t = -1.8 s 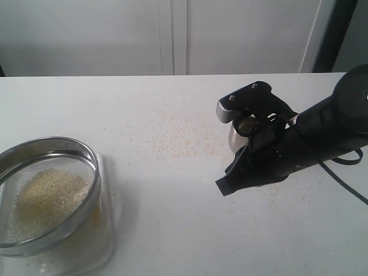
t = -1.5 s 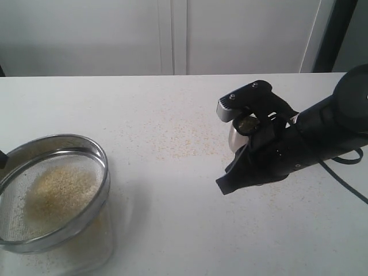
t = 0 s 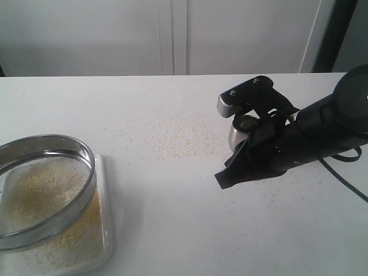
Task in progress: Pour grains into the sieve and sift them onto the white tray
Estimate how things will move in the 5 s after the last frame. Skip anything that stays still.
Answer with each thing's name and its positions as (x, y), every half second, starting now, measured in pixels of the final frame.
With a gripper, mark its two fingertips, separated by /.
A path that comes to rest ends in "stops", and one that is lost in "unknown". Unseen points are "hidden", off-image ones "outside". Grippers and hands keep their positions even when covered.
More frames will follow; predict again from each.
round metal sieve: (33, 193) (32, 182) (48, 190) (37, 186) (41, 207) (44, 185) (39, 195) (34, 205) (34, 207) (32, 211) (35, 202)
robot's left gripper: outside outside outside/(3, 154) outside outside/(4, 155) outside outside outside outside stops
robot's right gripper: (231, 168)/(231, 168) (230, 165)/(231, 165) (230, 164)/(230, 164) (230, 161)/(230, 161) stops

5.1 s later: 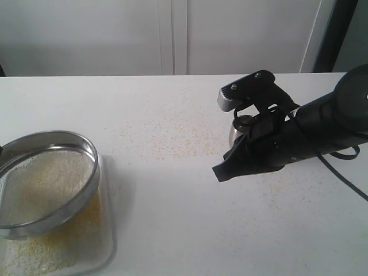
round metal sieve: (41, 185) (44, 193) (44, 187) (45, 197) (45, 207) (32, 185) (45, 191) (45, 192) (40, 189) (35, 187) (33, 188)
robot's left gripper: outside outside outside outside outside outside outside/(2, 144) outside outside outside outside

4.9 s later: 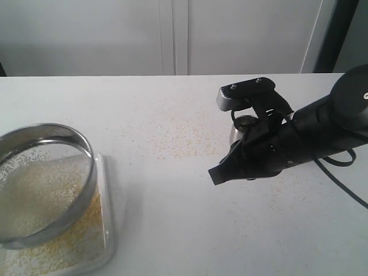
round metal sieve: (35, 186) (28, 195) (31, 199) (30, 208) (28, 204) (43, 187) (37, 200) (33, 187) (32, 175) (37, 169) (41, 170)
robot's left gripper: outside outside outside outside/(3, 156) outside outside outside outside outside outside outside
robot's right gripper: (226, 166)/(226, 166) (227, 167)/(227, 167) (228, 166)/(228, 166) (228, 168)/(228, 168) (228, 173)/(228, 173) (228, 183)/(228, 183) stops

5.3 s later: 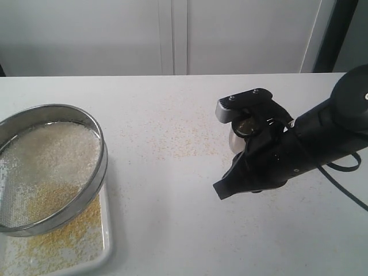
round metal sieve: (44, 170) (74, 171) (125, 169) (163, 173) (185, 182) (183, 187) (185, 183) stops
robot's left gripper: outside (28, 132)/(34, 133) (95, 106)/(100, 106) (151, 109)/(156, 110) (166, 129)/(170, 130) (166, 135)/(171, 136) (168, 134)/(173, 135) (154, 138)/(187, 141) (154, 115)/(169, 118) (124, 90)/(126, 91) (63, 70)/(65, 71)
robot's right gripper: (229, 183)/(229, 183) (233, 166)/(233, 166) (294, 144)/(295, 144) (297, 142)/(297, 142) (294, 136)/(294, 136) (293, 133)/(293, 133) (292, 131)/(292, 131) (291, 131)/(291, 131) (289, 128)/(289, 128) (289, 129)/(289, 129) (323, 148)/(323, 148)

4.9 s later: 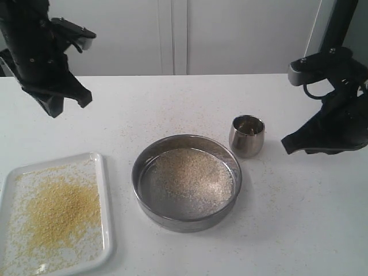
robot's left gripper: (76, 77)/(78, 78) (17, 67)/(20, 68) outside outside outside outside outside outside outside outside outside
robot's right gripper: (309, 146)/(309, 146) (361, 107)/(361, 107) outside stops

